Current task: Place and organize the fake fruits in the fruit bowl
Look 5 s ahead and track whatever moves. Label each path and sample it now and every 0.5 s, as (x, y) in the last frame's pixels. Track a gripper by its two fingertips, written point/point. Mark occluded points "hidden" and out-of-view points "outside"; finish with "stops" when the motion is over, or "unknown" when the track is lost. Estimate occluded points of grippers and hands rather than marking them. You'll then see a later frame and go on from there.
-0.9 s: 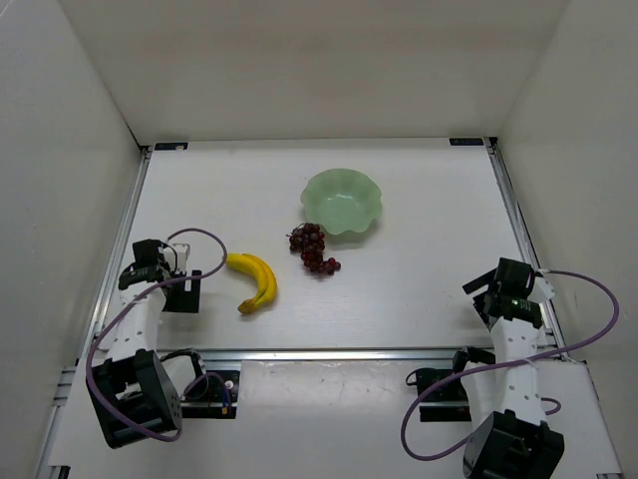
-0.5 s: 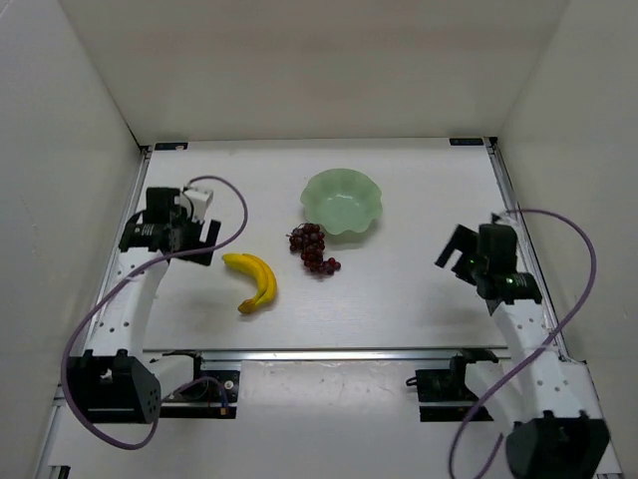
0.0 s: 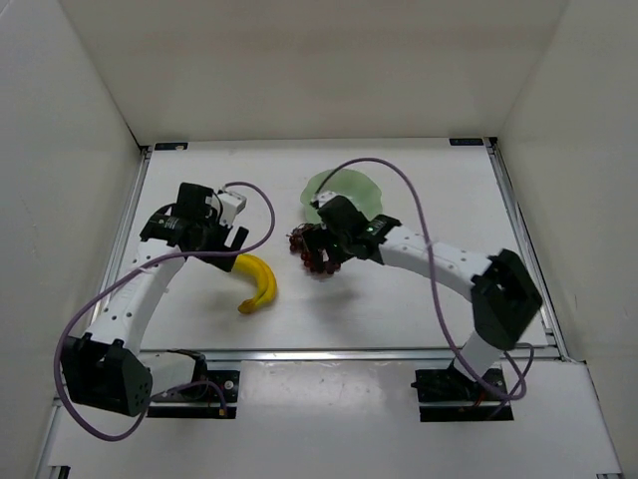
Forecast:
yellow banana bunch: (256, 280) (256, 280) (256, 280) (256, 280) (256, 280) (259, 280) (270, 265) (317, 182) (337, 182) stops
dark red grape bunch: (313, 249) (311, 249) (341, 191) (352, 179) (344, 206) stops
robot's left gripper: (203, 247)/(233, 263) (199, 266)/(229, 281) (197, 264)/(223, 286) (221, 255)/(241, 280) (228, 244)/(242, 274) (249, 247)/(245, 278) (256, 248)/(257, 262) (288, 179)/(297, 190) (318, 180)/(330, 189) (295, 149)/(321, 169) (128, 234)/(166, 235)
robot's right gripper: (316, 262)/(345, 248) (303, 259)/(316, 253) (319, 217)/(323, 217) (340, 185)/(354, 187) (347, 179)/(378, 183) (370, 202)/(402, 206) (380, 193)/(412, 199) (415, 203)/(444, 221) (436, 202)/(465, 223) (436, 204)/(466, 223) (428, 228)/(457, 247)

